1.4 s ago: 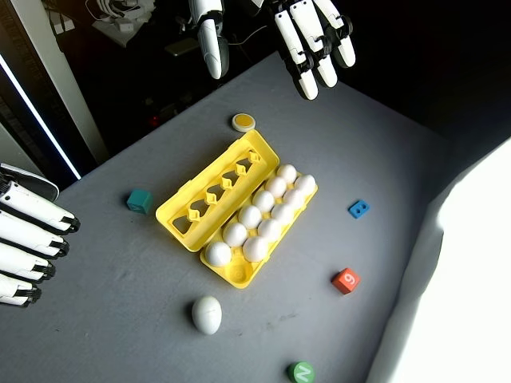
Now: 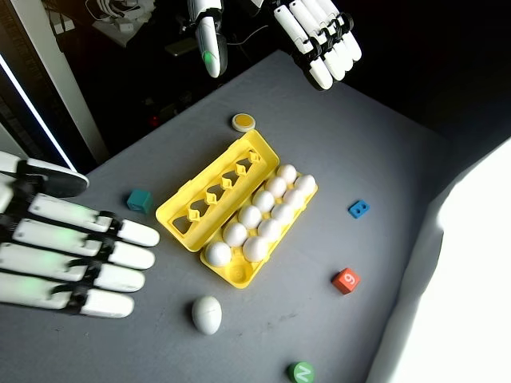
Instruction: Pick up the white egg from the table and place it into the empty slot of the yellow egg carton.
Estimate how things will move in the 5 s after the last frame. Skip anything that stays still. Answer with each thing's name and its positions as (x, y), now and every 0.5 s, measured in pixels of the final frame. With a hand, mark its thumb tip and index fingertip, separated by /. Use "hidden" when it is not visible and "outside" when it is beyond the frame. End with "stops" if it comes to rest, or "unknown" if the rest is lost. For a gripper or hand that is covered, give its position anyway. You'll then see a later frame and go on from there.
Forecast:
white egg: (207, 314) (207, 314) (207, 314) (207, 314) hidden (207, 314) (207, 314) hidden hidden (225, 298) hidden
left robot hand: (87, 184)/(158, 238) (121, 231)/(192, 280) (156, 278)/(225, 322) (177, 288)/(245, 327) (188, 279)/(250, 314) (189, 299)/(244, 322) (191, 309)/(228, 322) (192, 296)/(227, 311) (196, 292)/(231, 307) (207, 285)/(244, 299) (217, 267)/(252, 277)

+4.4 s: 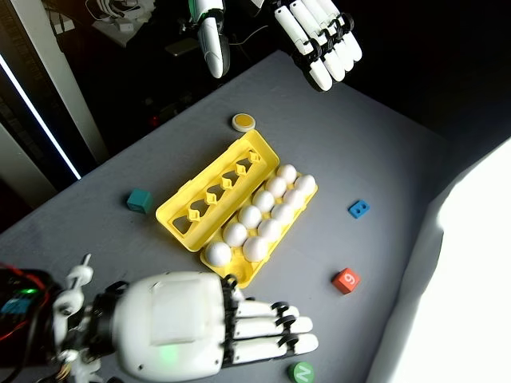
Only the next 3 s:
white egg: (225, 298) hidden hidden hidden hidden (236, 267) (236, 267)
left robot hand: (204, 289)/(243, 303) (215, 270)/(251, 281) (223, 256)/(258, 264) (221, 252)/(273, 259) (195, 232)/(273, 259) (128, 203)/(208, 258) (63, 238)/(82, 273)
right robot hand: (218, 77)/(327, 89) (219, 76)/(328, 88) (220, 76)/(329, 88) (220, 76)/(330, 87) (220, 76)/(330, 87) (216, 77)/(327, 89) (236, 76)/(270, 73)

